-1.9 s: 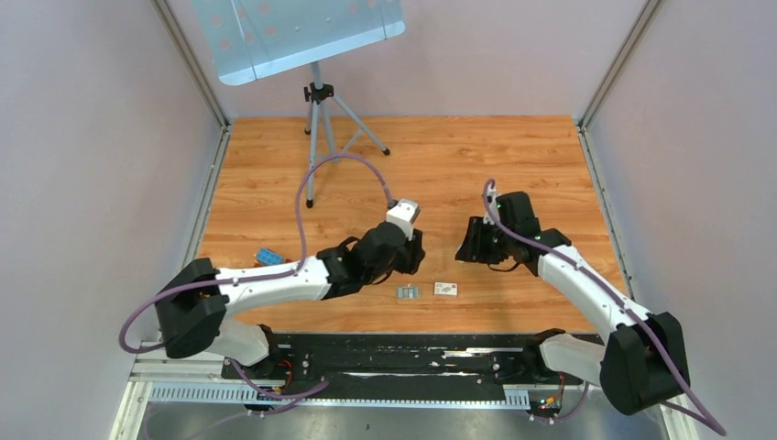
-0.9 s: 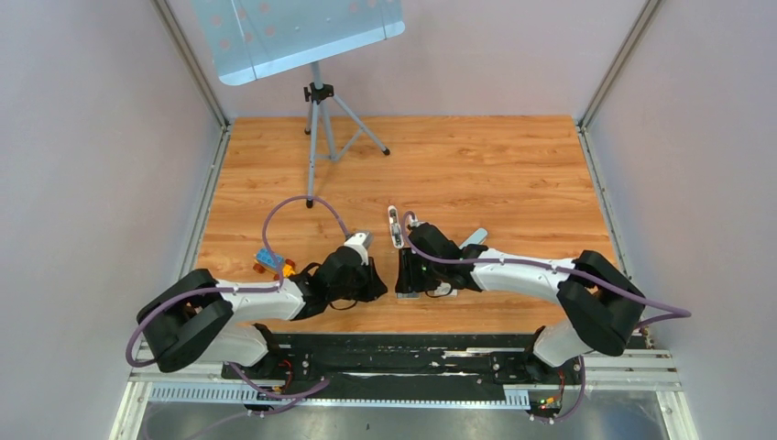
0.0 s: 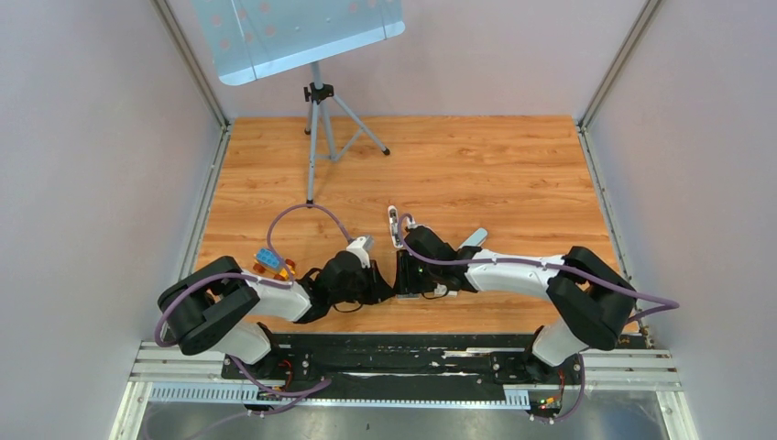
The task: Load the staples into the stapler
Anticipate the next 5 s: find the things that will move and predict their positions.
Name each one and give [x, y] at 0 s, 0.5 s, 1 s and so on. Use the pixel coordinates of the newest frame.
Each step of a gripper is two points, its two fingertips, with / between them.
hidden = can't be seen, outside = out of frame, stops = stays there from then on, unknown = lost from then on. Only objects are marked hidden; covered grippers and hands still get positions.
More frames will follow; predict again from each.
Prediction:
robot's left gripper: [394, 291]/[395, 291] [396, 292]/[396, 292] [397, 291]/[398, 291] [398, 291]/[398, 291] [397, 291]/[398, 291] [398, 290]/[398, 290] [397, 290]/[397, 290] [391, 286]/[393, 286] [373, 263]/[381, 263] [367, 255]/[375, 253] [366, 256]/[375, 255]
robot's right gripper: [394, 291]/[406, 290] [392, 291]/[404, 290] [390, 288]/[402, 287] [400, 287]/[409, 286] [400, 286]/[408, 284] [400, 289]/[408, 286] [403, 290]/[408, 288] [404, 289]/[408, 288] [400, 271]/[403, 269] [396, 240]/[400, 239] [394, 234]/[397, 233]

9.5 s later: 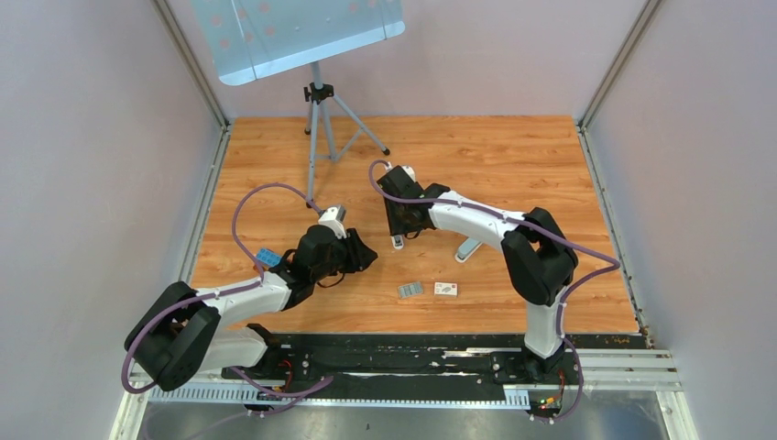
robot's left gripper: [366, 254]/[376, 253] [366, 254]/[376, 253] [366, 254]/[376, 253] [366, 254]/[376, 254] [366, 255]/[375, 255] [366, 256]/[375, 256] [371, 251]/[381, 251] [387, 244]/[397, 243] [391, 244]/[397, 244] [392, 243]/[398, 243] [380, 247]/[390, 246]
robot's right gripper: [395, 230]/[405, 228] [398, 233]/[407, 231] [397, 232]/[407, 230] [399, 225]/[409, 223] [397, 227]/[406, 225] [399, 232]/[408, 230] [394, 215]/[405, 213] [393, 200]/[402, 200] [388, 206]/[393, 206] [395, 218]/[398, 218] [398, 225]/[406, 225]

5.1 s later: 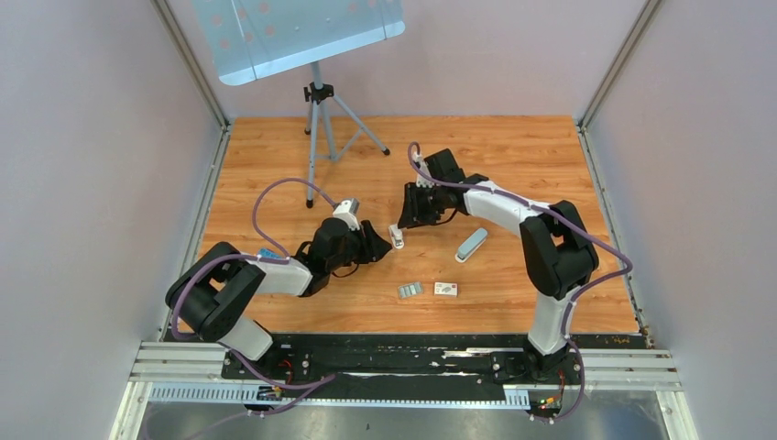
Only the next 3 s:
robot's left gripper: [380, 245]/[391, 244] [377, 244]/[388, 243] [378, 242]/[389, 241] [387, 236]/[395, 235] [379, 234]/[391, 233] [343, 202]/[375, 207] [318, 231]/[347, 240]
robot's right gripper: [398, 227]/[406, 226] [394, 234]/[398, 234] [396, 231]/[399, 231] [396, 231]/[399, 231] [400, 229]/[412, 227] [433, 214]/[468, 207] [470, 252]/[505, 245]

